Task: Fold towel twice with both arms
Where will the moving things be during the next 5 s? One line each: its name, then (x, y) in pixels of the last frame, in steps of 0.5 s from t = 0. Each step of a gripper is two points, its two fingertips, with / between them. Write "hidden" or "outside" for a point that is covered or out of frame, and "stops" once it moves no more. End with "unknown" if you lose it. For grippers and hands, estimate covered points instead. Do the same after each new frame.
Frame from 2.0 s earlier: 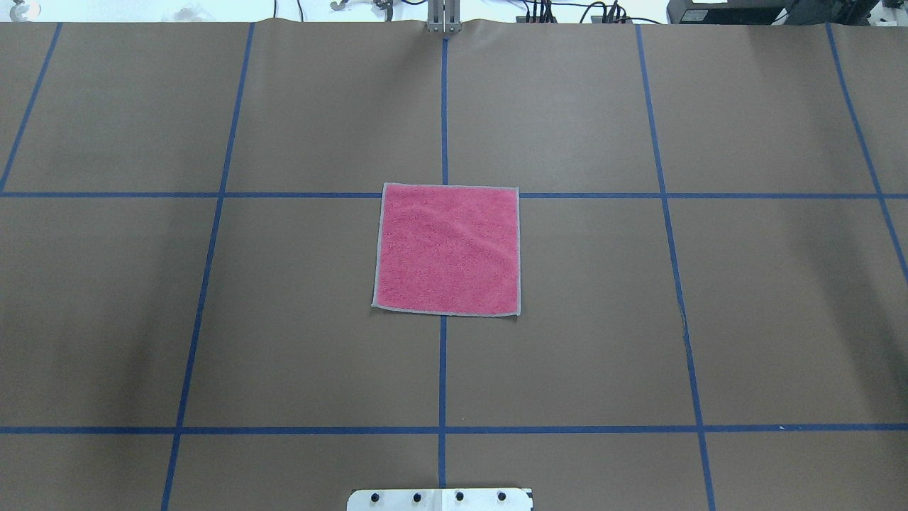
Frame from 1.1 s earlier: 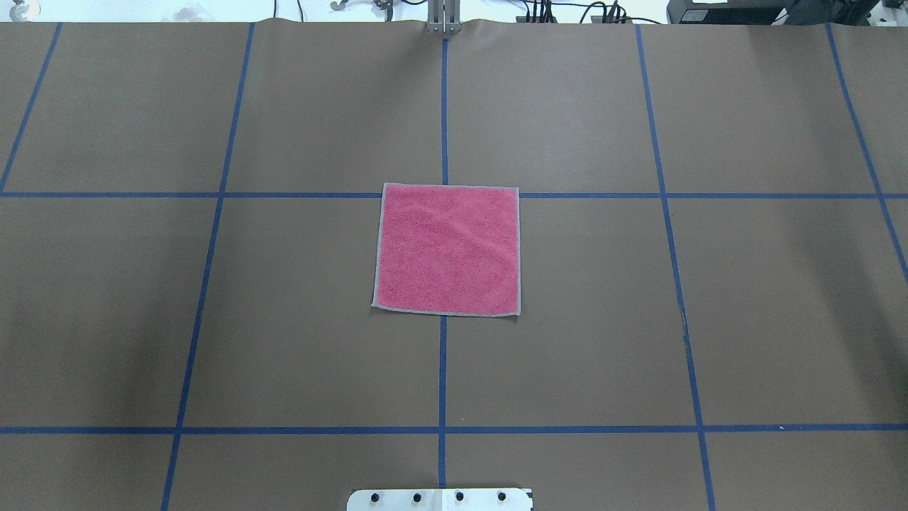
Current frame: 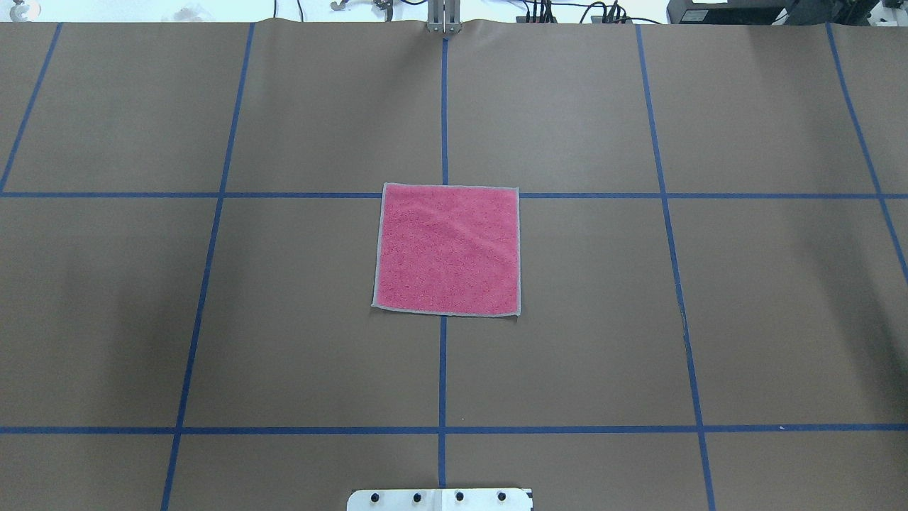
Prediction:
robot's left gripper: outside outside (47, 136)/(91, 141) (144, 171)/(189, 161) (231, 210)/(277, 188) (293, 247)/(336, 216) (337, 276)/(378, 242) (364, 289)/(402, 255) (367, 299)/(401, 270) (369, 303)/(399, 279) (370, 304)/(397, 283)
robot's right gripper: outside outside (828, 172)/(882, 174) (743, 171)/(797, 184) (658, 184)/(711, 209) (593, 210)/(639, 246) (557, 228)/(592, 269) (553, 236)/(587, 278) (552, 240)/(586, 281) stops

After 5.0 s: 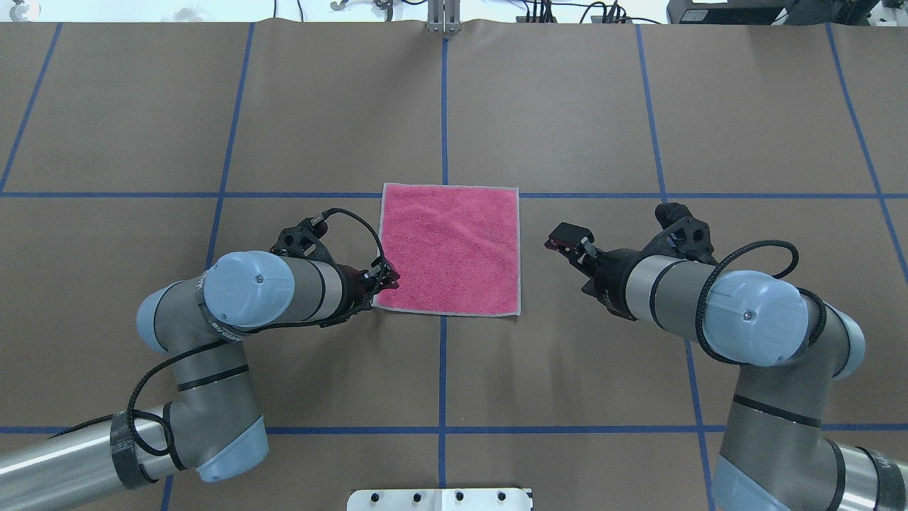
robot's left gripper: (371, 304)/(396, 283) (373, 304)/(395, 287) (376, 307)/(395, 292) (383, 303)/(389, 298) stops
robot's right gripper: (550, 242)/(584, 284) (550, 242)/(583, 283) (548, 242)/(582, 283) (548, 242)/(582, 284) (546, 252)/(581, 292) (524, 268)/(560, 304) (504, 272)/(535, 304) (507, 286)/(531, 310) (506, 291)/(530, 315) (505, 294)/(527, 318) (504, 299)/(523, 319)

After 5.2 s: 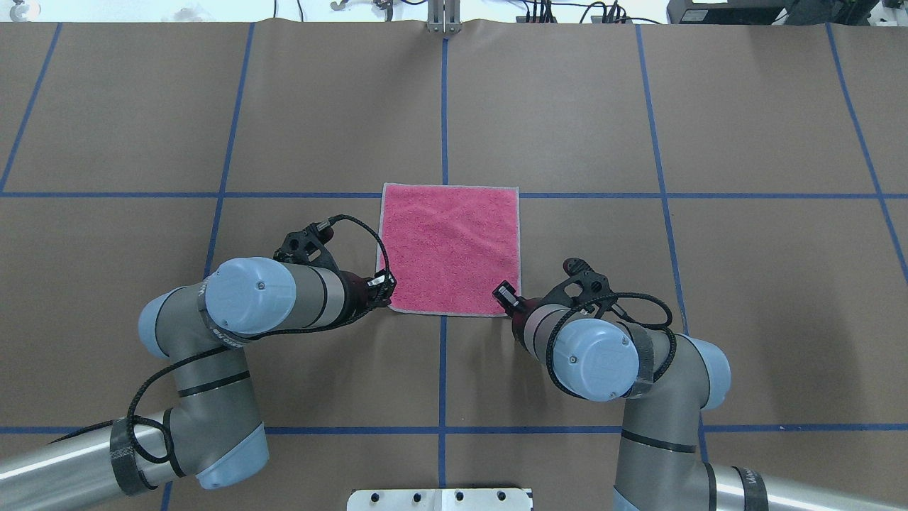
robot's left gripper: (388, 300)/(388, 300) (388, 300)/(388, 300) (389, 300)/(389, 300) (394, 299)/(394, 299) (389, 303)/(389, 303) (378, 292)/(378, 292) (374, 274)/(374, 273) (385, 251)/(385, 251) (380, 237)/(381, 237) (385, 230)/(386, 230) (384, 229)/(384, 229)
robot's right gripper: (504, 300)/(523, 319) (511, 305)/(517, 312) (514, 307)/(515, 307) (512, 301)/(513, 301) (513, 297)/(514, 297) (519, 286)/(519, 287) (519, 267)/(519, 268) (519, 249)/(519, 249) (516, 232)/(517, 233) (516, 225)/(516, 225) (512, 215)/(512, 215)

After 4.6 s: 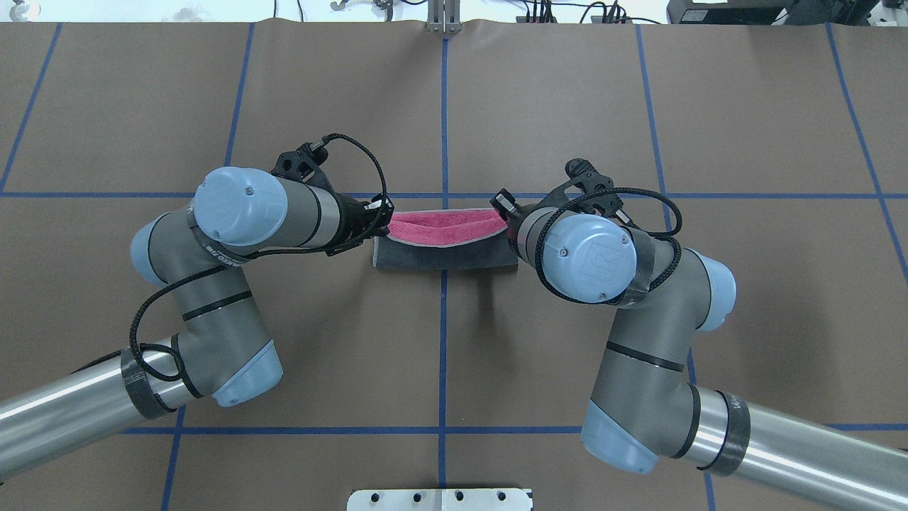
robot's left gripper: (385, 230)/(385, 229) (384, 229)/(384, 229) (381, 227)/(381, 227) (380, 226)/(380, 226) (385, 218)/(385, 218) (382, 210)/(382, 210) (363, 204)/(383, 190) (351, 199)/(384, 174) (360, 207)/(396, 184) (384, 212)/(414, 193) (398, 219)/(416, 208)
robot's right gripper: (514, 222)/(514, 222) (511, 214)/(511, 214) (508, 212)/(508, 212) (510, 211)/(510, 211) (510, 207)/(510, 208) (507, 200)/(509, 202) (504, 182)/(524, 203) (504, 180)/(527, 203) (498, 180)/(539, 212) (512, 175)/(558, 202) (529, 169)/(576, 194)

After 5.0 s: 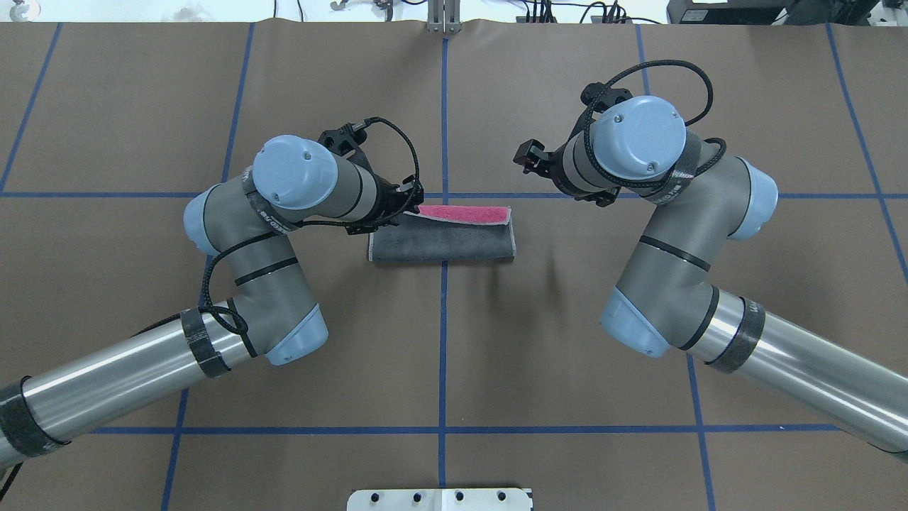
robot's left gripper: (398, 220)/(416, 209) (408, 223)/(408, 223) (404, 221)/(404, 221) (392, 197)/(392, 197) (403, 163)/(403, 163) (392, 179)/(395, 177) (330, 221)/(369, 201) (323, 233)/(365, 206) (337, 245)/(374, 212) (354, 258)/(383, 222) (367, 265)/(387, 242)
robot's right gripper: (529, 169)/(576, 194) (530, 170)/(577, 194) (530, 170)/(578, 195) (531, 171)/(578, 195) (532, 170)/(579, 194) (535, 169)/(583, 191) (571, 156)/(622, 172) (645, 138)/(699, 143) (671, 136)/(725, 137) stops

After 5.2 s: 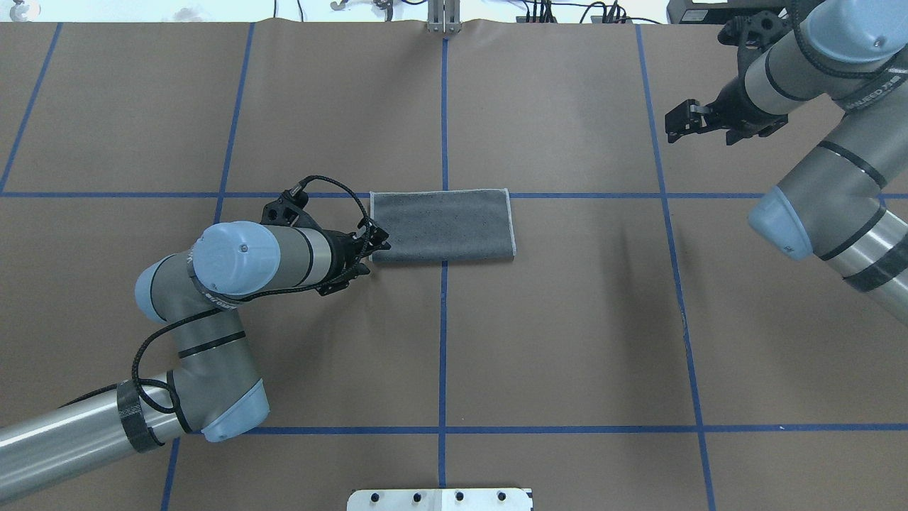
pink and grey towel: (441, 226) (441, 226) (441, 226) (441, 226) (441, 226) (442, 226) (443, 226) (446, 226) (454, 226) (467, 222) (479, 219)
robot's left gripper: (369, 268)/(388, 246) (374, 271)/(392, 250) (373, 268)/(391, 248) (371, 265)/(390, 245) (369, 262)/(386, 244) (373, 259)/(383, 248) (377, 255)/(380, 252) (385, 251)/(386, 250) (407, 241)/(408, 240) (429, 229)/(430, 228) (462, 217)/(463, 217)

